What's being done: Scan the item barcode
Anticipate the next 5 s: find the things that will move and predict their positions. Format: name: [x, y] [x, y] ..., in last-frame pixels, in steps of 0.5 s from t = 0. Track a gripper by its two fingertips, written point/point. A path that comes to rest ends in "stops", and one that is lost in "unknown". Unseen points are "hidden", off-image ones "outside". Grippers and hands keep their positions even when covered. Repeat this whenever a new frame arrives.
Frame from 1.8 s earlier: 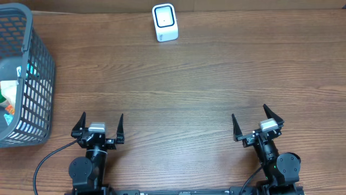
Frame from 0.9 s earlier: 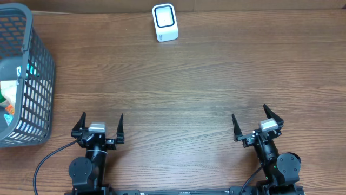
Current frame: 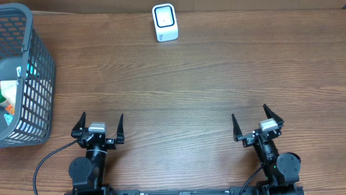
robot's left gripper: [89, 113]/[119, 115] [89, 113]/[119, 115] [89, 113]/[119, 115] [89, 113]/[119, 115] [90, 113]/[119, 115] [89, 101]/[120, 106] [94, 71]/[124, 78] [86, 47]/[116, 50] [2, 70]/[33, 52] outside/[0, 68] outside

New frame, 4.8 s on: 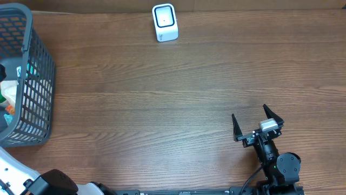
cream paper pouch: [10, 92] [10, 92] [10, 93] [11, 93] [11, 88] [16, 60] [29, 42] [81, 65] [133, 88] [164, 101] [164, 101]
teal wipes packet: [15, 119] hidden hidden hidden hidden hidden [22, 122] stops
orange tissue pack: [12, 108] hidden hidden hidden hidden hidden [21, 102] stops
robot's left gripper: outside outside/[12, 79] [3, 108]/[29, 93] [28, 113]/[35, 109] [23, 107]/[25, 106] outside [39, 28]/[41, 27] [144, 67]/[146, 67] [155, 86]/[157, 86] [62, 29]/[93, 25] outside/[10, 78]

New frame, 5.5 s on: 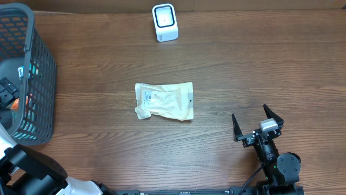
teal wipes packet: [22, 122] [21, 122] [21, 122] [21, 121] [6, 74] [51, 51] [108, 75] [124, 98] [125, 105] stops
orange tissue pack: [21, 102] [20, 100] [20, 98] [19, 96] [24, 89] hidden [25, 86] stops
robot's left gripper: outside/[15, 93] [5, 133]/[26, 116] [23, 129]/[30, 123] [18, 115]/[19, 113] outside [51, 43]/[54, 42] [118, 77]/[120, 77] [116, 100]/[133, 98] [95, 53]/[121, 48] outside/[26, 31] outside/[15, 56]

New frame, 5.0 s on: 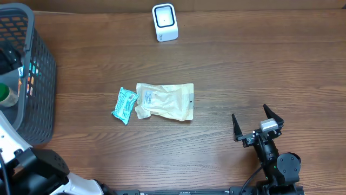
orange tissue pack: [25, 86] [25, 86] [25, 87] hidden hidden hidden hidden [83, 38] [148, 66] [201, 90] [208, 101]
robot's left gripper: outside/[15, 56] outside/[13, 51] [9, 73]/[35, 68] [19, 83]/[39, 78] [29, 89]/[39, 87] [26, 90]/[33, 88] outside [87, 43]/[94, 41] [155, 78]/[161, 78] [201, 93]/[207, 95] [197, 97]/[220, 101]

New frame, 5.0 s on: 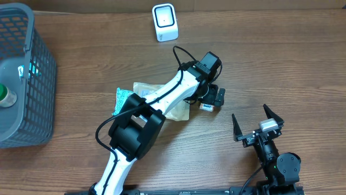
small teal tissue pack: [28, 70] [28, 70] [30, 70] [32, 69] [32, 69] hidden hidden hidden hidden hidden [91, 62]
robot's left gripper: [197, 97]/[220, 101] [133, 18]/[164, 17] outside/[6, 30] outside/[26, 58] [1, 63]/[29, 56] [17, 73]/[41, 67] [29, 74]/[44, 70] [32, 77]/[44, 72] [1, 56]/[16, 48] [11, 53]/[30, 44] [96, 82]/[111, 80]

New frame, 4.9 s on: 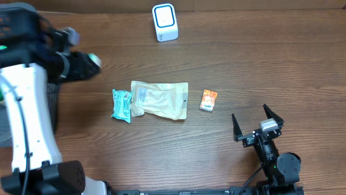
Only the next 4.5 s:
small teal tissue pack: [91, 62] hidden hidden [103, 96] stops
robot's left gripper: [84, 75]/[100, 72] [108, 101]/[122, 99] [98, 100]/[115, 95] [87, 84]/[112, 75] [7, 50]/[42, 34] outside outside/[10, 85] outside/[13, 88] outside/[11, 84] outside/[14, 86]

